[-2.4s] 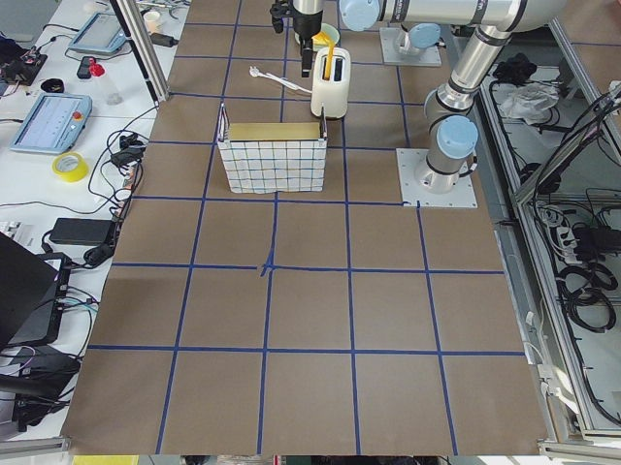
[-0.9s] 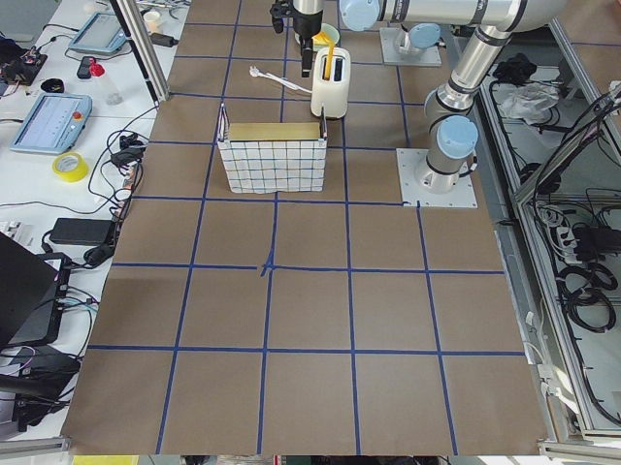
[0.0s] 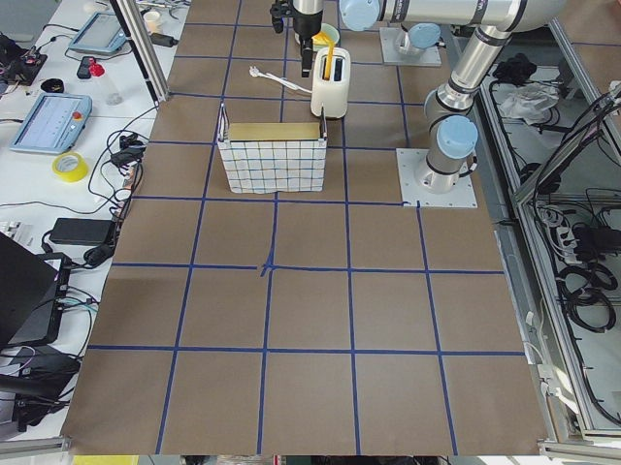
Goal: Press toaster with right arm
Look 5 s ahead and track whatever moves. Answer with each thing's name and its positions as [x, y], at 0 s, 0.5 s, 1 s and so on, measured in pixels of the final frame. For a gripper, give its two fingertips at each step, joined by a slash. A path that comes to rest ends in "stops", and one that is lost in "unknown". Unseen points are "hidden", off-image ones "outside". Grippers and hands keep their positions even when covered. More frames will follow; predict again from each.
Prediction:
right gripper: outside outside [327, 31]/[328, 29] [329, 34]/[330, 32] [331, 37]/[332, 35] [332, 39]/[333, 37] [333, 41]/[334, 39] [334, 42]/[335, 40] [333, 48]/[334, 46] [333, 53]/[334, 51] [333, 55]/[334, 53]

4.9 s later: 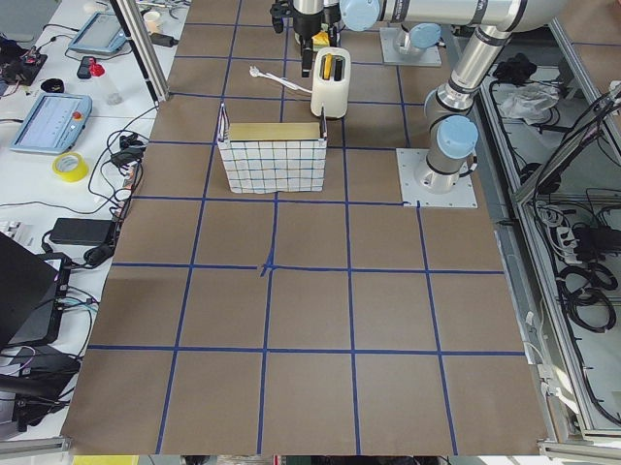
right gripper: [333, 57]/[334, 55] [332, 49]/[333, 47] [331, 41]/[332, 39] outside outside outside outside outside outside outside outside

